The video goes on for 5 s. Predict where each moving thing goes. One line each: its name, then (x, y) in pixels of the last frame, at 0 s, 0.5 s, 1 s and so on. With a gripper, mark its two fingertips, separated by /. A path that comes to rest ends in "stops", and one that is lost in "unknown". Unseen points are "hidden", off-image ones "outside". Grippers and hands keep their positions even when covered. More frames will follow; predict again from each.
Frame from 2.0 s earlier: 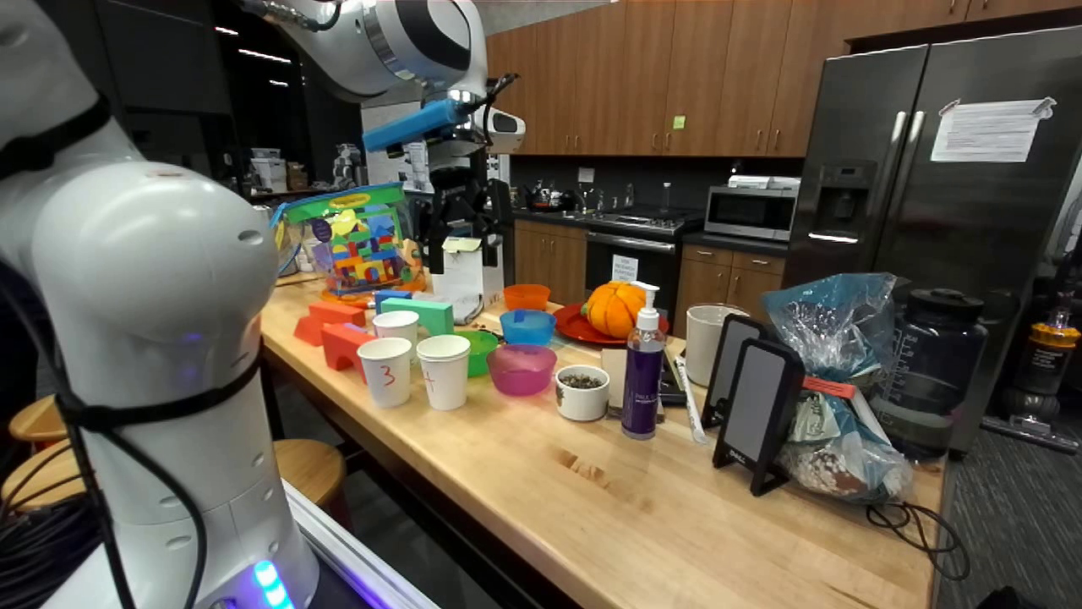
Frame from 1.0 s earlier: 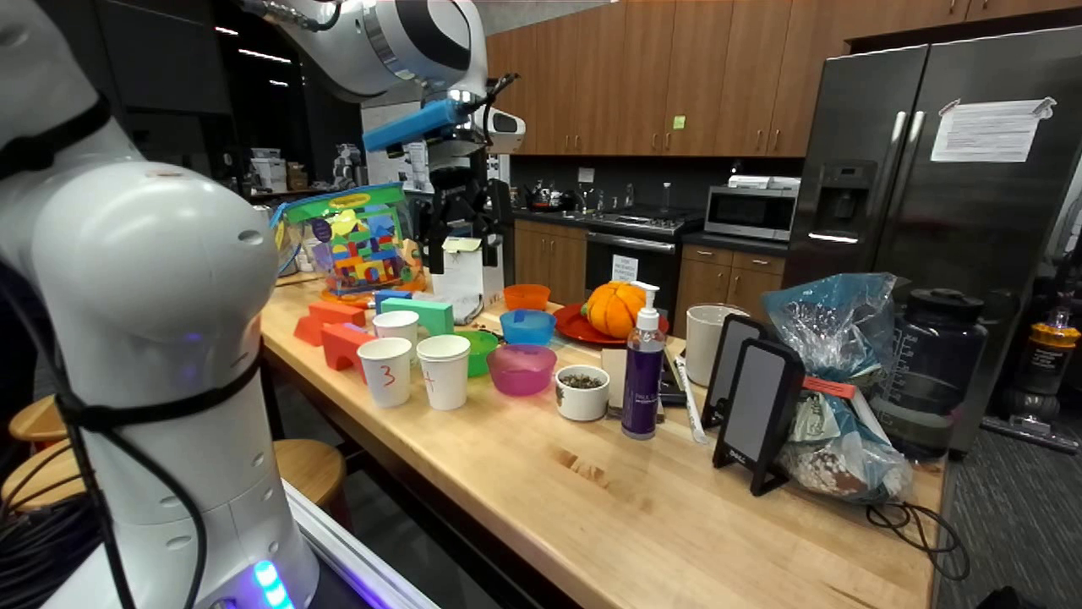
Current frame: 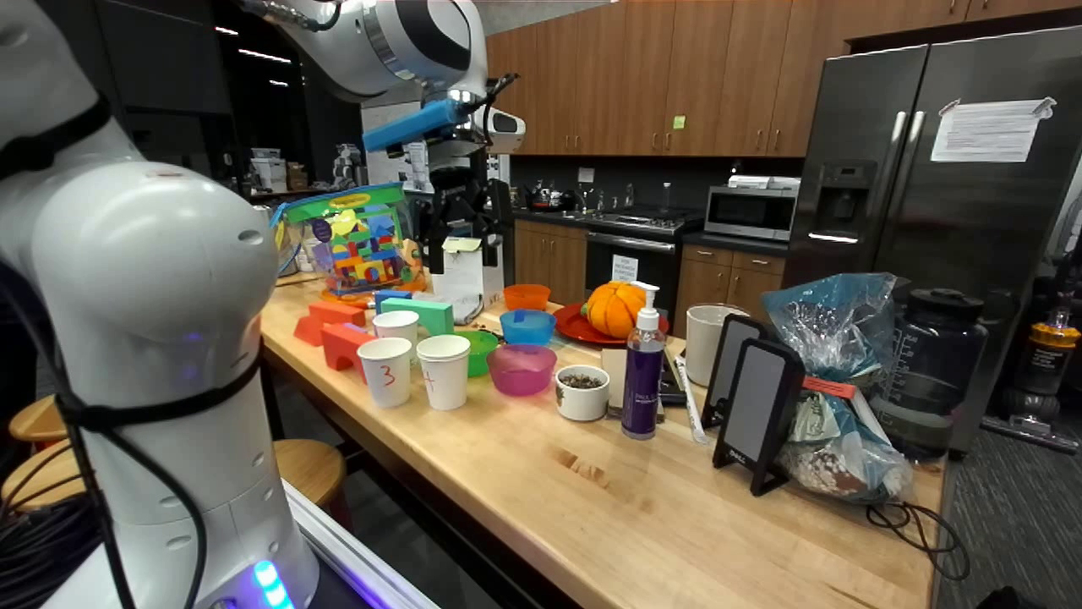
gripper: (489, 269)/(440, 276) (489, 268)/(440, 275) (504, 275)/(455, 280) (496, 304)/(447, 304) (478, 308)/(430, 306) (479, 313)/(432, 310) (483, 321)/(435, 320) (482, 321)/(435, 320) (487, 309)/(439, 314) (490, 314)/(444, 324) (491, 330)/(445, 340)

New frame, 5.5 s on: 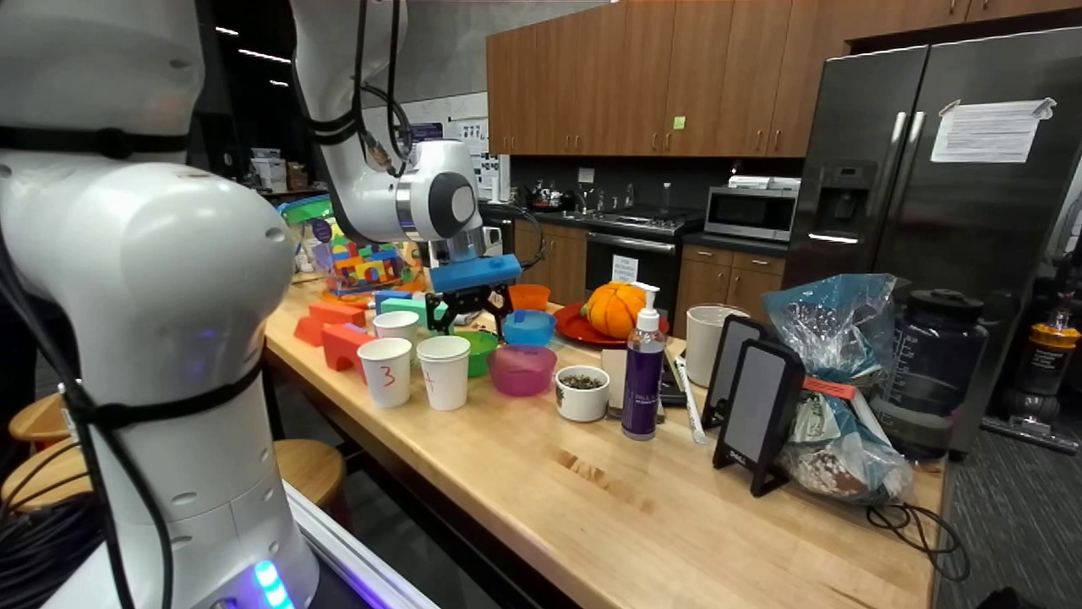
green plastic bowl: (468, 352) (468, 352) (468, 352) (468, 352) (466, 352) (464, 351) (466, 348) (468, 340) (471, 323) (473, 306) (481, 294)
gripper: (498, 337)/(453, 347) (507, 342)/(462, 351) (514, 338)/(469, 346) (515, 341)/(471, 349) (507, 350)/(480, 354) (498, 350)/(493, 350) (496, 343)/(493, 343) (497, 332)/(495, 332) (500, 314)/(498, 314) (503, 299)/(501, 299) (510, 290)/(509, 290)

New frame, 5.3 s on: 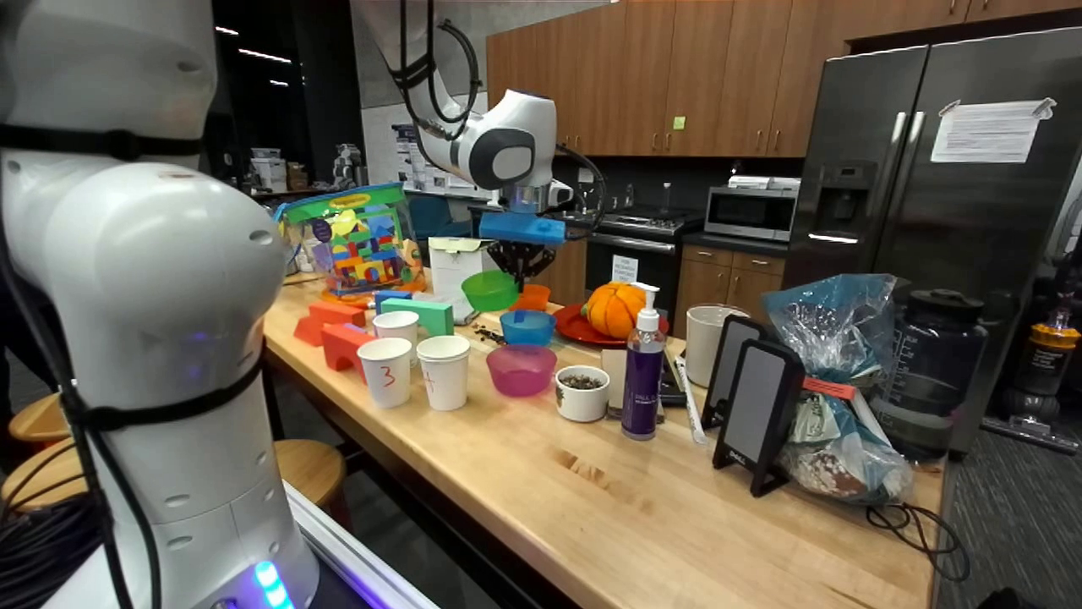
green plastic bowl: (490, 291) (506, 292) (521, 293) (523, 302) (525, 311) (528, 321) stops
gripper: (520, 291)/(518, 291) (539, 293)/(537, 292) (548, 295)/(546, 295) (550, 302)/(548, 301) (552, 312)/(550, 312) (555, 319)/(550, 318) (566, 315)/(541, 309) (571, 304)/(530, 298) (550, 313)/(506, 312) (548, 330)/(500, 341) (547, 338)/(498, 350)

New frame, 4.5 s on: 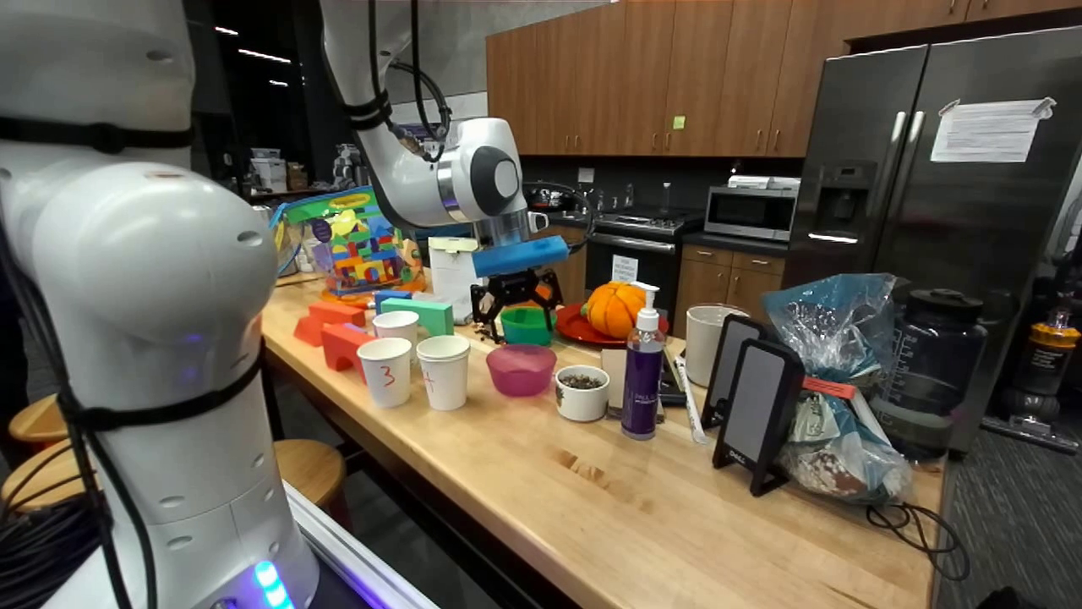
pink plastic bowl: (522, 369) (522, 369) (522, 369) (522, 369) (522, 369) (522, 369) (519, 369) (517, 368) (515, 363) (503, 348) (493, 319)
gripper: (548, 331)/(500, 342) (547, 338)/(498, 351) (557, 343)/(507, 355) (559, 353)/(509, 363) (564, 360)/(514, 368) (570, 365)/(521, 372) (560, 371)/(538, 374) (552, 367)/(548, 368) (549, 358)/(546, 358) (535, 337)/(533, 337) (524, 308)/(522, 309)

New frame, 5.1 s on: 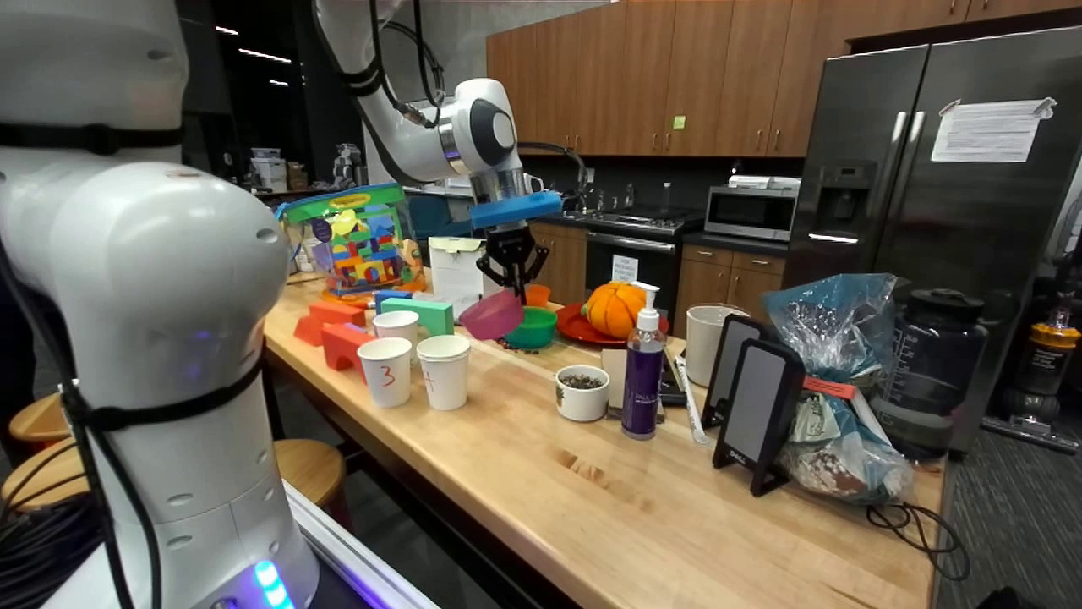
pink plastic bowl: (492, 315) (486, 300) (479, 285) (480, 276) (495, 279) (506, 285) (515, 293) (525, 301) (526, 306) (527, 312) (528, 318)
gripper: (523, 305)/(522, 306) (513, 290)/(511, 290) (505, 278)/(504, 278) (506, 278)/(504, 278) (522, 282)/(520, 282) (539, 291)/(537, 290) (550, 297)/(548, 297) (553, 304)/(552, 304) (551, 310)/(550, 310) stops

